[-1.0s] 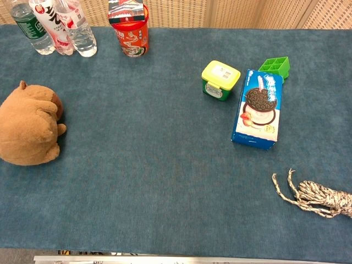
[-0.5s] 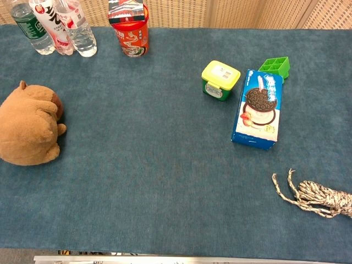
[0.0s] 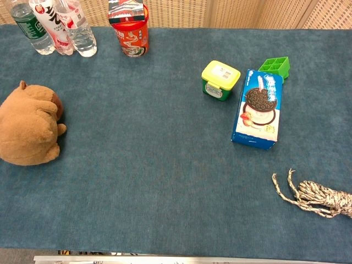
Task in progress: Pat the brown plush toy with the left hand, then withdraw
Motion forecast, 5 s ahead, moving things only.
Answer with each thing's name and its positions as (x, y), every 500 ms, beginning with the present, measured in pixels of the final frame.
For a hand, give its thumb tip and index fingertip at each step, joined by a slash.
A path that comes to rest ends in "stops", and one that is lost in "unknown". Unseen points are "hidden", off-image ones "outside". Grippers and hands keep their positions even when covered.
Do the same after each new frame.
brown plush toy: (30, 124) (30, 124) (30, 124) (37, 125) (54, 125) (62, 124) (63, 124) (66, 124) (64, 123) stops
left robot hand: outside (0, 102)/(5, 74) (4, 110)/(18, 85) (25, 117)/(43, 91) (53, 127)/(72, 92) (62, 143)/(83, 93) (66, 164)/(97, 113) (72, 171)/(106, 122) (68, 164)/(102, 112) (72, 177)/(106, 126) (71, 168)/(102, 116)

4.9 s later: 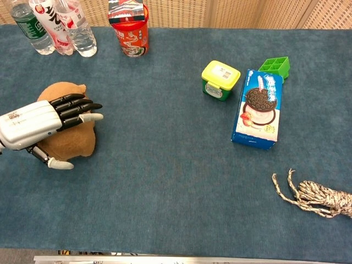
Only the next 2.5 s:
brown plush toy: (62, 122) (63, 123) (63, 123) (64, 123) (60, 123) (54, 123)
left robot hand: (73, 167)/(102, 117) (66, 172)/(100, 116) (67, 178)/(98, 125) (61, 156)/(88, 101) (42, 133)/(55, 72) (17, 118)/(15, 50)

